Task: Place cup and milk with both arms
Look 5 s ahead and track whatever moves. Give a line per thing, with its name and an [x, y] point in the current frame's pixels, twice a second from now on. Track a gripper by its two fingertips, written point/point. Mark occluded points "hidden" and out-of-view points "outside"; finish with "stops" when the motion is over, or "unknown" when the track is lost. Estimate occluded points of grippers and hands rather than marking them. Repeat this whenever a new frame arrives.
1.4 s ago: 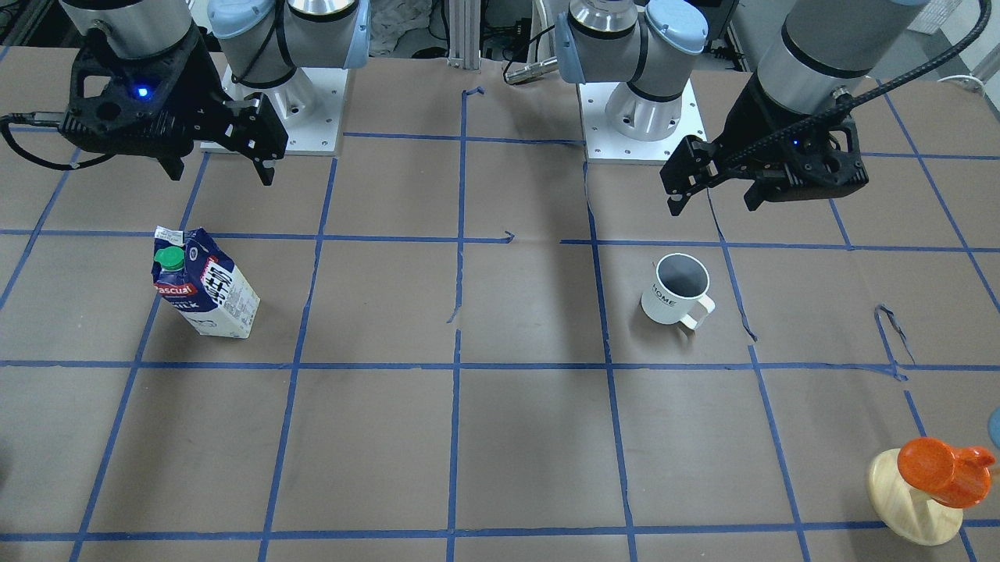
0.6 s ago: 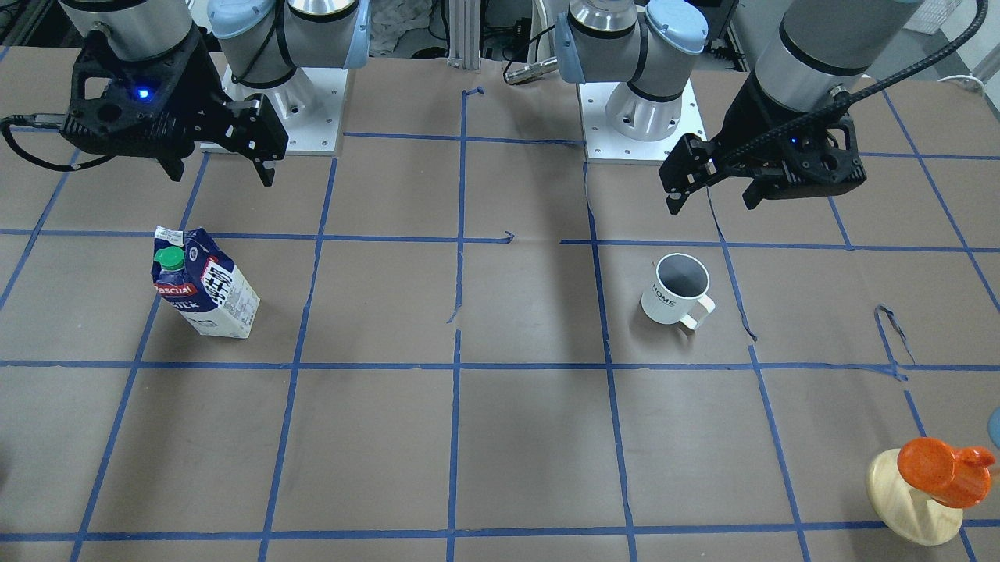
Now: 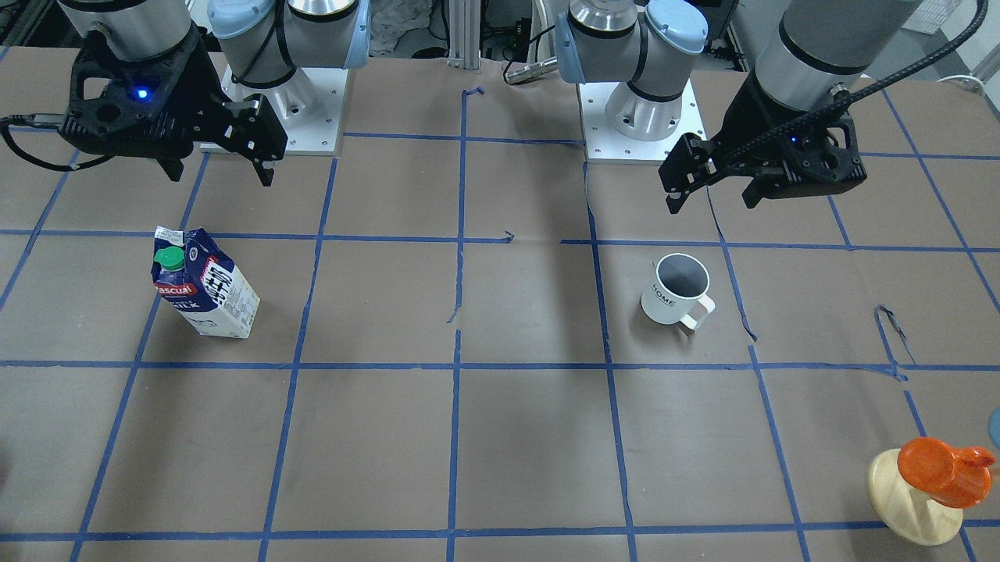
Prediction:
robot's left gripper: [742, 203]/[673, 208] [740, 202]/[672, 208] [739, 202]/[671, 207] [739, 201]/[671, 206] [740, 209]/[673, 214] [737, 248]/[678, 258] [742, 251]/[691, 265] [739, 250]/[692, 267] [725, 263]/[687, 277] [712, 276]/[690, 284] [704, 289]/[702, 290]
robot's right gripper: [266, 179]/[183, 174] [266, 178]/[184, 174] [266, 179]/[184, 174] [265, 178]/[182, 173] [267, 178]/[185, 174] [268, 179]/[186, 174] [270, 182]/[188, 178] [278, 208]/[199, 203] [281, 218]/[204, 214] stops

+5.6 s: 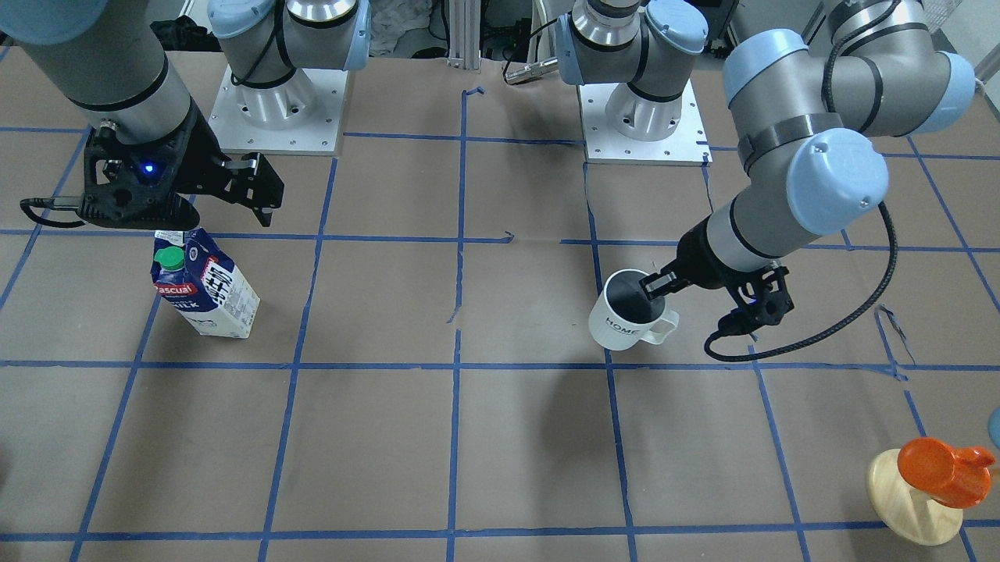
white mug: [630, 311] [579, 308] [545, 306] stops
blue and white milk carton: [206, 286] [206, 286] [206, 286] [206, 286] [206, 286] [206, 286] [211, 287] [241, 292] [299, 291] [387, 281] [454, 276]
robot's left gripper: [658, 292]/[656, 293] [585, 287]/[583, 288] [563, 289]/[561, 290] [581, 288]/[554, 300] [661, 284]/[601, 299] [747, 250]/[681, 271] [747, 244]/[684, 269] [750, 244]/[681, 260] [747, 244]/[678, 257] stops
robot's right gripper: [265, 218]/[187, 215] [266, 217]/[187, 214] [265, 217]/[187, 214] [253, 221]/[175, 216] [208, 243]/[137, 236] [214, 264]/[152, 258] [202, 268]/[171, 265] [205, 271]/[181, 270] [326, 267]/[303, 268] [438, 255]/[416, 257] [468, 250]/[447, 253]

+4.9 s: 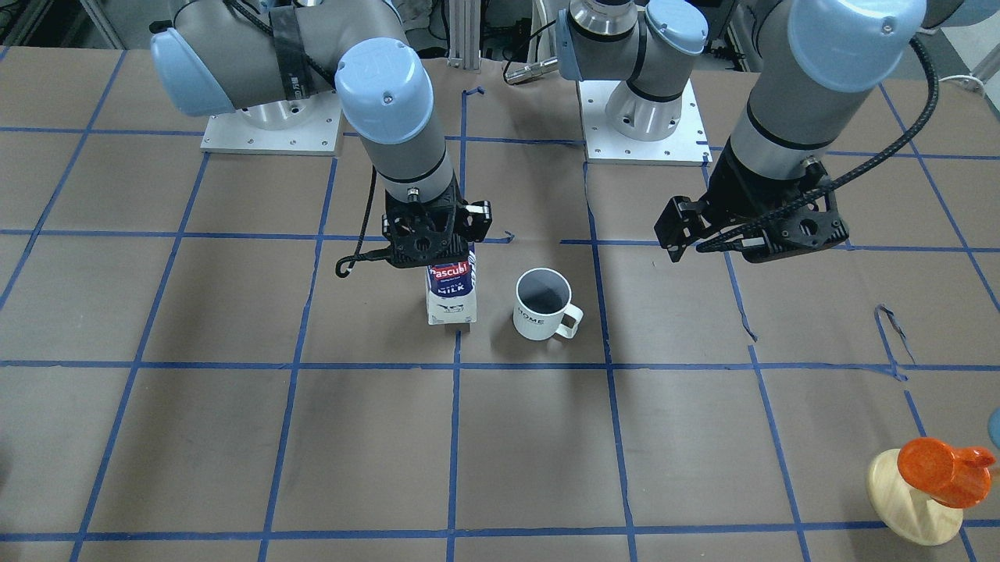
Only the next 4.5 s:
robot's left gripper: [743, 241]/[674, 255] [742, 241]/[674, 255] [742, 240]/[674, 254] [742, 240]/[674, 254] [737, 231]/[668, 243] [732, 216]/[663, 225] stops
robot's right gripper: [463, 249]/[442, 251] [475, 257]/[454, 259] [477, 258]/[435, 263] [398, 223]/[324, 228] [327, 199]/[248, 205] [324, 194]/[245, 200] [324, 193]/[245, 199] [321, 194]/[241, 199] [314, 196]/[233, 199] [313, 196]/[233, 199]

